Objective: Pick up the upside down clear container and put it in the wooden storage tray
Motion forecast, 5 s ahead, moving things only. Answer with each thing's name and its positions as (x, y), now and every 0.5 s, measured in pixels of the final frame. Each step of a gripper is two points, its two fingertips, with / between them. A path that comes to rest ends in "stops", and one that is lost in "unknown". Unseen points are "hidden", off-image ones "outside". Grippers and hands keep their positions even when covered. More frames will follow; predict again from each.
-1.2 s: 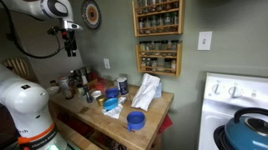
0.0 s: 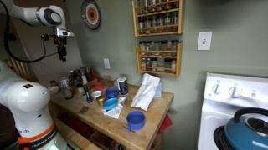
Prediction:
clear plastic container: (66, 88) (66, 88) (66, 88) (66, 88) (66, 88) (66, 88) (66, 88) (65, 88) (64, 88) (63, 82) (61, 75)
gripper: (65, 62)/(62, 61) (54, 71)/(51, 68) (56, 72)/(51, 69) (58, 74)/(51, 74) (66, 76)/(59, 77) (69, 77)/(62, 77) (71, 78)/(63, 78) (67, 81)/(60, 81) (67, 81)/(60, 81) (66, 78)/(59, 78) (63, 67)/(56, 67)

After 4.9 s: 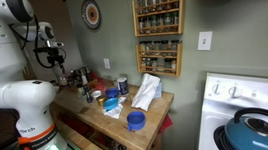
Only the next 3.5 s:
clear plastic container: (60, 75) (68, 75) (72, 76) (74, 77) stops
gripper: (62, 68)/(55, 68) (69, 68)/(63, 69) (73, 70)/(66, 70) (75, 70)/(69, 71) (76, 72)/(70, 73) stops

